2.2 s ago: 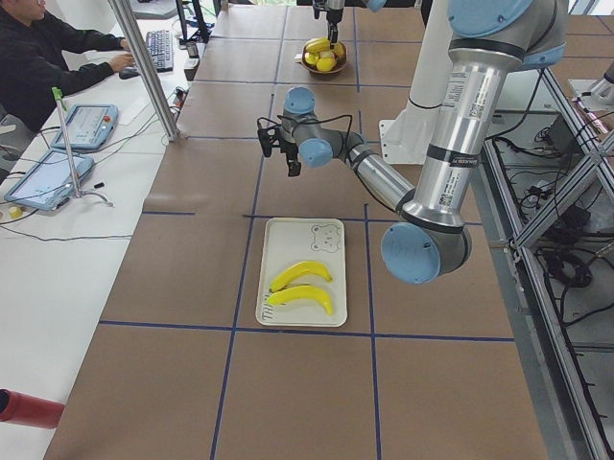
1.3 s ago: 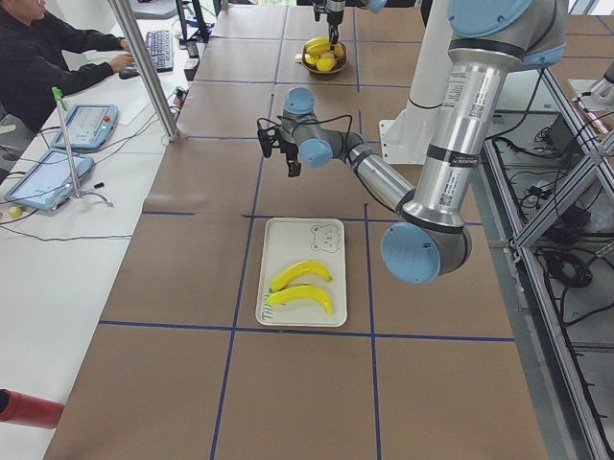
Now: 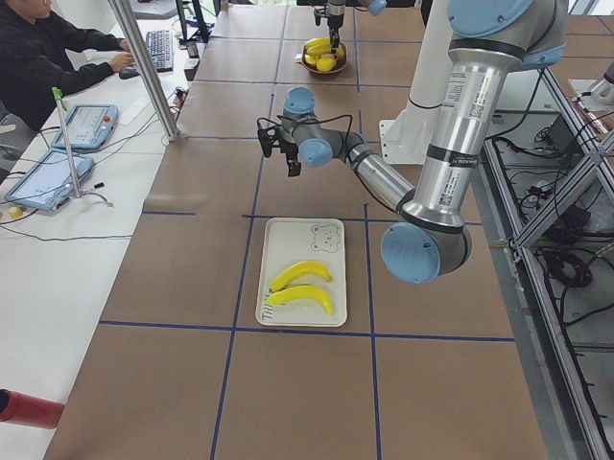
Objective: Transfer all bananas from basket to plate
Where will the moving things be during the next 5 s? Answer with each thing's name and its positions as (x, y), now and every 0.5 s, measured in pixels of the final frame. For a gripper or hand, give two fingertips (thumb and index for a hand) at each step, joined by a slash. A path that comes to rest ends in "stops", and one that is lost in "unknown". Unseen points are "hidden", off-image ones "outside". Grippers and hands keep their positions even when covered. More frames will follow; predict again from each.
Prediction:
yellow banana with darker peel: (322, 47) (322, 41) (322, 35) (322, 39) (322, 53) (322, 68) (323, 77) (326, 79) (330, 80) (323, 100) (311, 132)
hand on the left: (129, 50)/(136, 47) (103, 33)/(106, 29) (77, 17)/(76, 12) (64, 9)/(60, 3) stops
robot's left gripper: (291, 176)/(283, 154) (291, 175)/(284, 154) (291, 176)/(284, 154) (290, 173)/(283, 151) (291, 149)/(285, 126) (298, 115)/(292, 91) (309, 96)/(302, 71) (317, 92)/(311, 67) (319, 89)/(314, 68) (318, 84)/(316, 75) (309, 91)/(307, 82)
robot's right gripper: (334, 55)/(332, 48) (334, 55)/(332, 50) (333, 46)/(332, 43) (326, 33)/(325, 32) (313, 48)/(312, 48) (317, 67)/(316, 68) (329, 83)/(328, 83) (335, 84)/(333, 85) (336, 84)/(334, 85) (337, 81)/(334, 83) (338, 74)/(334, 77)

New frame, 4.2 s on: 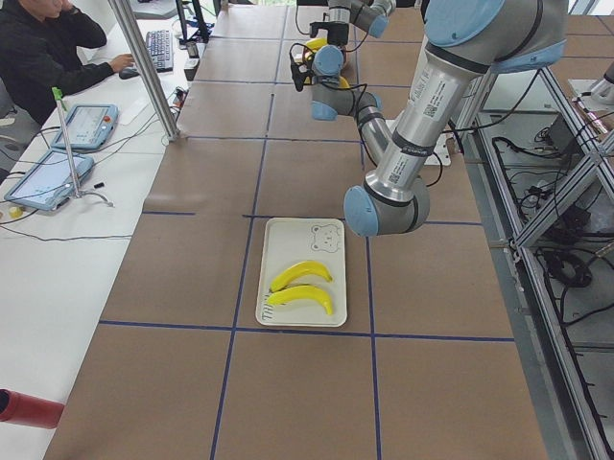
yellow banana with darker peel: (331, 80) (319, 112) (306, 144) (294, 176) (298, 216) (302, 240) (302, 249) stops
robot's left gripper: (318, 85)/(315, 74) (317, 84)/(315, 75) (300, 107)/(297, 99) (283, 174)/(281, 167) (293, 227)/(290, 219) (290, 248)/(287, 241) (292, 249)/(284, 232) (289, 220)/(282, 199) (288, 194)/(280, 173) (297, 173)/(289, 152) (301, 168)/(292, 147)
robot's right gripper: (336, 84)/(334, 85) (339, 78)/(334, 80) (336, 72)/(332, 75) (329, 67)/(326, 70) (324, 66)/(322, 68) (323, 66)/(322, 68) (319, 63)/(318, 65) (312, 53)/(315, 52) (323, 44)/(323, 36) (328, 44)/(327, 33) (330, 48)/(329, 36)

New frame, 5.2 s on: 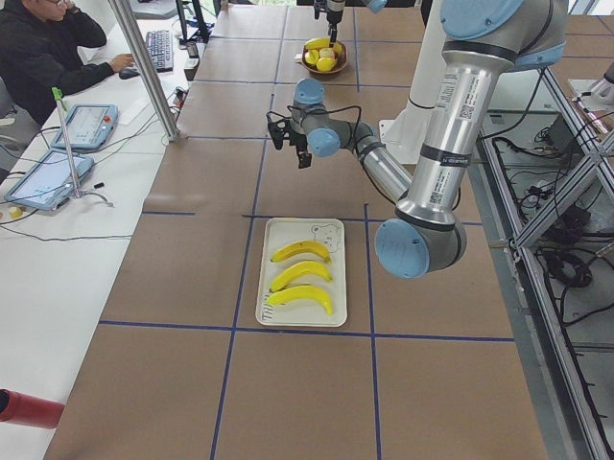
bright yellow banana: (323, 44) (323, 43) (323, 42) (316, 39) (307, 36) (298, 34) (309, 53) (321, 73) (328, 85) stops
robot's left gripper: (301, 168)/(292, 147) (301, 167)/(292, 147) (300, 167)/(292, 146) (300, 166)/(292, 145) (299, 160)/(292, 139) (302, 133)/(295, 110) (303, 112)/(296, 88) (303, 102)/(296, 78) (312, 98)/(306, 74) (323, 98)/(318, 76) (322, 93)/(320, 83)
robot's right gripper: (332, 49)/(331, 37) (334, 50)/(333, 40) (334, 48)/(333, 44) (333, 34)/(333, 31) (321, 24)/(320, 23) (309, 35)/(308, 35) (313, 61)/(313, 62) (335, 88)/(334, 88) (340, 92)/(339, 93) stops

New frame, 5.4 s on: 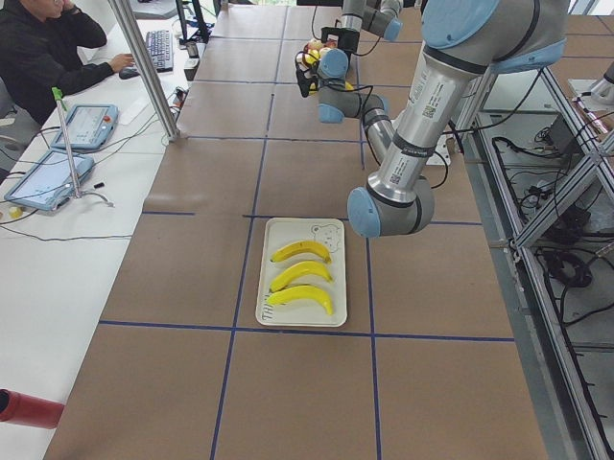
bright yellow banana: (333, 86) (316, 106) (306, 150) (299, 191) (300, 210) (301, 229) (301, 235) (301, 235) (301, 235) hidden hidden
robot's left gripper: (322, 92)/(320, 84) (310, 107)/(308, 99) (293, 160)/(290, 153) (290, 201)/(287, 195) (291, 220)/(288, 213) (293, 233)/(290, 227) (290, 233)/(283, 214) (269, 230)/(267, 207) (250, 261)/(255, 234) (247, 303)/(253, 270) (258, 327)/(263, 292)
robot's right gripper: (342, 85)/(340, 88) (341, 79)/(338, 83) (331, 72)/(330, 75) (316, 63)/(316, 64) (299, 39)/(297, 34) (295, 23)/(292, 15) (294, 16)/(291, 7) (292, 5)/outside outside outside outside

